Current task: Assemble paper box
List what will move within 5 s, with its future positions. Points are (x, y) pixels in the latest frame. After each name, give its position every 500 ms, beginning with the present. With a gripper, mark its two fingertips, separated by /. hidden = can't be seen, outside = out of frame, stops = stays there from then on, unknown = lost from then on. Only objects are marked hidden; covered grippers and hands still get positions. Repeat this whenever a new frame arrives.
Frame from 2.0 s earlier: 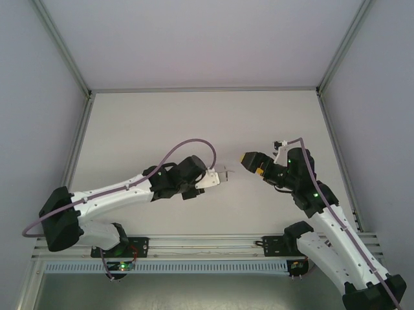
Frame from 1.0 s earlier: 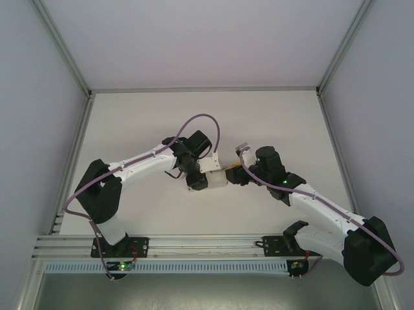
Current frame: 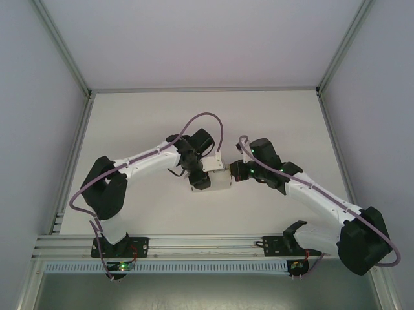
robot's left gripper: (205, 177)/(207, 186) (204, 176)/(207, 186) (201, 171)/(209, 190) (194, 160)/(208, 177) (183, 172)/(192, 178) (186, 174)/(186, 174) (187, 174)/(187, 174) (188, 174)/(188, 174) (189, 177)/(189, 177) (190, 180)/(191, 180) (191, 181)/(192, 181)
robot's right gripper: (229, 166)/(230, 166) (228, 167)/(228, 167) (228, 167)/(228, 167) (225, 169)/(225, 169) (224, 169)/(224, 169) (224, 170)/(224, 170) (224, 172)/(224, 172) (224, 172)/(224, 172) (225, 176)/(225, 176) (219, 185)/(229, 182) (231, 180)/(242, 179)

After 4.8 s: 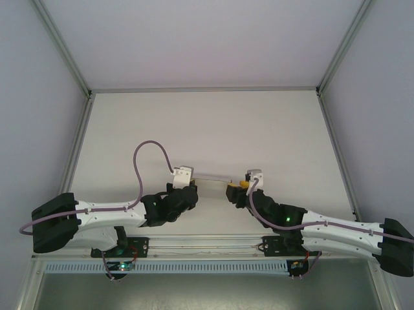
robot's left gripper: (191, 181)/(192, 181) (190, 181)/(190, 181) (189, 183)/(194, 185) (179, 188)/(200, 199) (175, 183)/(196, 183) (180, 189)/(196, 189) (191, 189)/(194, 189) (194, 186)/(195, 186) (178, 183)/(197, 185) (153, 159)/(177, 157) (140, 164)/(164, 161)
robot's right gripper: (229, 183)/(239, 182) (226, 174)/(239, 173) (228, 179)/(237, 180) (230, 181)/(235, 182) (229, 181)/(234, 182) (230, 182)/(234, 183) (230, 184)/(232, 184) (232, 185)/(233, 184) (230, 185)/(238, 184) (209, 185)/(227, 169) (210, 195)/(214, 171)

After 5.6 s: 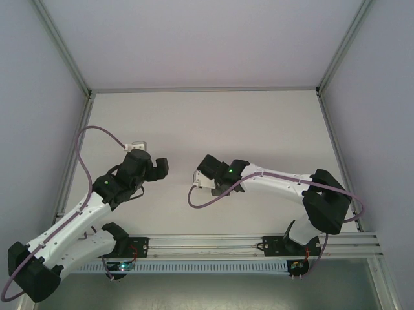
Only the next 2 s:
white paper box: (212, 182) (207, 166) stops
robot's left gripper: (138, 165)/(162, 162) (133, 165)/(158, 161) (133, 165)/(157, 162) (129, 163)/(154, 159) (104, 156)/(127, 148)
robot's right gripper: (216, 186)/(217, 175) (209, 164)/(209, 157) (206, 174)/(207, 161) (203, 188)/(208, 166) (269, 143)/(294, 142)

